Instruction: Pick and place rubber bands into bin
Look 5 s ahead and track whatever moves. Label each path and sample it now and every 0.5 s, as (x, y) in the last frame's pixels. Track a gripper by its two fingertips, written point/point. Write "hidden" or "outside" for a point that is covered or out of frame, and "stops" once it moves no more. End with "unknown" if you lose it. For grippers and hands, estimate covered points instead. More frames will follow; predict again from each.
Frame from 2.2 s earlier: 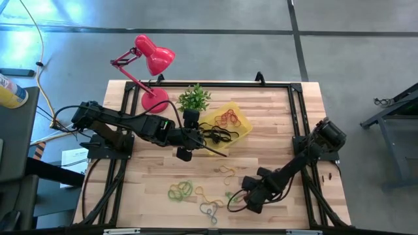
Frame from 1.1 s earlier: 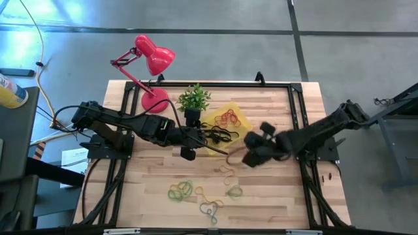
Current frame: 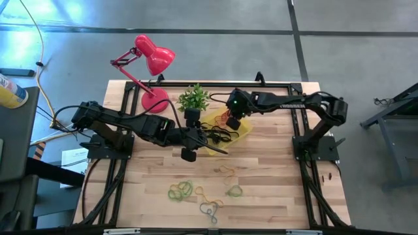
green rubber band: (185, 189) (185, 189) (185, 189) (185, 189) (185, 189) (185, 189) (186, 189) (188, 189) (195, 185) (198, 183) (199, 183)
green rubber band: (185, 188) (185, 188) (185, 188) (185, 188) (185, 188) (185, 188) (186, 188) (188, 189) (195, 184) (198, 181) (197, 181)
robot's left gripper: (207, 128)/(206, 136) (204, 137)/(202, 145) (184, 160)/(179, 167) (189, 176)/(186, 184) (189, 173)/(187, 180) (191, 178)/(188, 184) (192, 180)/(190, 184) (193, 184)/(193, 184) (201, 177)/(200, 178) (204, 170)/(204, 171) (202, 172)/(200, 176)
robot's right gripper: (230, 113)/(230, 113) (228, 119)/(231, 114) (233, 132)/(234, 125) (255, 151)/(256, 144) (263, 163)/(265, 156) (263, 163)/(264, 156) (262, 162)/(264, 156) (261, 161)/(263, 154) (260, 159)/(262, 153) stops

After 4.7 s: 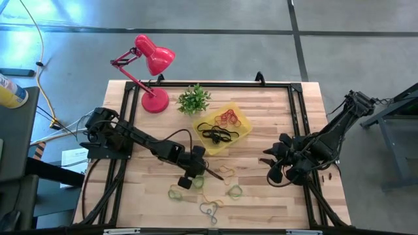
green rubber band: (199, 183) (199, 183) (199, 183) (199, 183) (199, 182) (201, 180) hidden (222, 149) hidden (233, 133) (233, 135)
robot's left gripper: (203, 172)/(202, 174) (202, 172)/(200, 177) (204, 172)/(202, 176) (205, 173)/(203, 177) (204, 174)/(203, 176) (206, 173)/(206, 173) (218, 171)/(218, 171) (227, 139)/(227, 139) (230, 120)/(230, 120) (233, 126)/(233, 126) (238, 126)/(238, 130)
robot's right gripper: (260, 159)/(262, 152) (259, 156)/(261, 150) (259, 156)/(261, 150) (259, 156)/(261, 150) (259, 156)/(261, 149) (259, 155)/(261, 149) (259, 155)/(261, 149) (259, 155)/(261, 149) (258, 152)/(261, 146) stops

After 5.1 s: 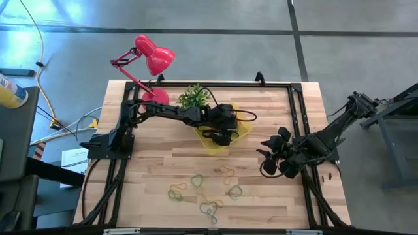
robot's left gripper: (238, 126)/(237, 131) (223, 148)/(220, 154) (202, 174)/(200, 178) (199, 175)/(197, 179) (201, 175)/(200, 180) (201, 174)/(199, 178) (201, 174)/(200, 175) (202, 172)/(202, 172) (221, 152)/(221, 152) (227, 119)/(227, 119) (233, 126)/(233, 126)

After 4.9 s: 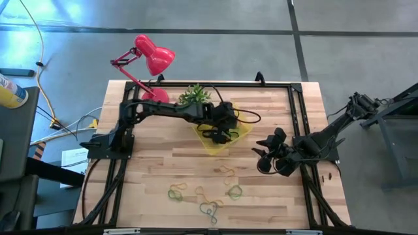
robot's left gripper: (232, 125)/(232, 125) (236, 126)/(236, 126) (236, 129)/(235, 136) (215, 166)/(211, 170) (196, 179)/(193, 183) (181, 189)/(179, 194) (177, 197)/(174, 202) (179, 191)/(177, 196) (178, 191)/(175, 196) (179, 192)/(178, 196) (179, 194)/(179, 196)
robot's right gripper: (252, 148)/(255, 143) (252, 148)/(255, 142) (251, 150)/(254, 144) (251, 152)/(254, 146) (252, 155)/(254, 149) stops

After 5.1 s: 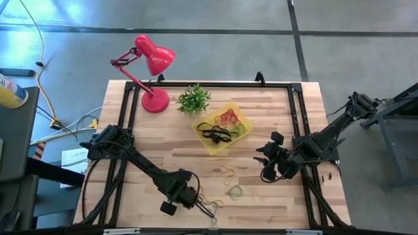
robot's left gripper: (180, 194)/(179, 196) (180, 195)/(179, 197) (177, 193)/(177, 193) (193, 179)/(193, 179) (223, 131)/(223, 131) (234, 118)/(234, 118) (238, 126)/(238, 126) (238, 125)/(238, 129) (224, 143)/(220, 149) (209, 157)/(204, 161) (205, 155)/(201, 160)
robot's right gripper: (254, 158)/(255, 151) (254, 157)/(255, 151) (254, 157)/(256, 151) (254, 155)/(256, 149) (254, 155)/(256, 148) (253, 153)/(256, 147) (253, 153)/(256, 147) (250, 158)/(253, 152) (246, 177)/(247, 171) (237, 191)/(238, 186) (238, 189)/(238, 183)

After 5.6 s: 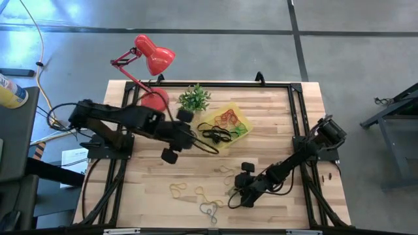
green rubber band: (234, 193) (237, 187) (240, 180) (240, 170) (238, 156) (236, 141) (235, 132) stops
robot's left gripper: (194, 136)/(191, 143) (185, 127)/(183, 134) (178, 127)/(176, 133) (175, 134)/(173, 140) (173, 151)/(172, 157) (170, 155)/(170, 161) (170, 155)/(170, 161) (171, 174)/(169, 180) (169, 177)/(167, 183) (171, 180)/(169, 186) (175, 179)/(173, 185)
robot's right gripper: (236, 189)/(236, 183) (238, 187)/(238, 186) (239, 180)/(239, 180) (237, 153)/(237, 153) (237, 128)/(237, 128) (238, 125)/(238, 125) (237, 128)/(239, 124) (235, 131)/(237, 123) (242, 147)/(244, 139) (251, 161)/(252, 154) (254, 163)/(255, 156)

